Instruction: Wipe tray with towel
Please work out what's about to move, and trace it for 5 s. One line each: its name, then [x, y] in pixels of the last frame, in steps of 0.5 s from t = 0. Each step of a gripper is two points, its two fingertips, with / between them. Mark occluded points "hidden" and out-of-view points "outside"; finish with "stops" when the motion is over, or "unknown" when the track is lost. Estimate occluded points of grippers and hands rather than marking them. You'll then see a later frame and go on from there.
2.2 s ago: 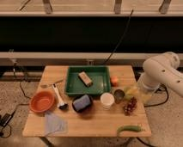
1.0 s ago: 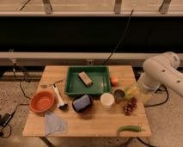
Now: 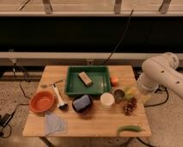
robot's right gripper: [140, 105]/[135, 88] [124, 107]/[116, 90] [103, 110]/[93, 95] [82, 116]/[71, 103] [76, 118]/[64, 106] [74, 120]/[62, 108] [61, 124]/[49, 113] [57, 129]/[44, 120] [55, 132]/[43, 124] [51, 129]/[48, 127] [51, 127]/[50, 127]

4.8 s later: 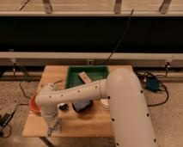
light blue towel: [54, 126] [58, 121] [68, 105] [76, 88] [84, 83] [91, 87] [92, 88] [92, 86] [94, 84] [95, 81] [91, 84]
robot's right gripper: [50, 128]/[49, 128] [54, 122]/[53, 122] [64, 106]/[63, 106] [74, 88]/[73, 88] [81, 81]/[80, 80] [88, 91]/[88, 90] [88, 91]/[87, 90] [94, 90]/[93, 90] [97, 83]/[96, 83] [92, 81]/[92, 81] [86, 83]/[85, 83]

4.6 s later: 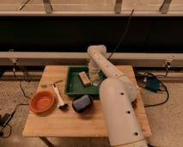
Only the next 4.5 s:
light blue towel: [95, 81] [90, 84] [85, 87] [92, 88] [100, 87] [96, 86] [88, 86] [87, 88] [91, 89] [92, 89]
tan rectangular block: [85, 79] [82, 79] [79, 79] stops
robot's right gripper: [91, 82]/[90, 81] [85, 84]/[84, 83] [80, 91]/[80, 90] [88, 93]/[88, 92] [98, 88]/[98, 88] [94, 85]/[93, 84] [84, 88]/[83, 87] [84, 88]/[83, 87] [87, 91]/[87, 91] [89, 91]/[87, 90]

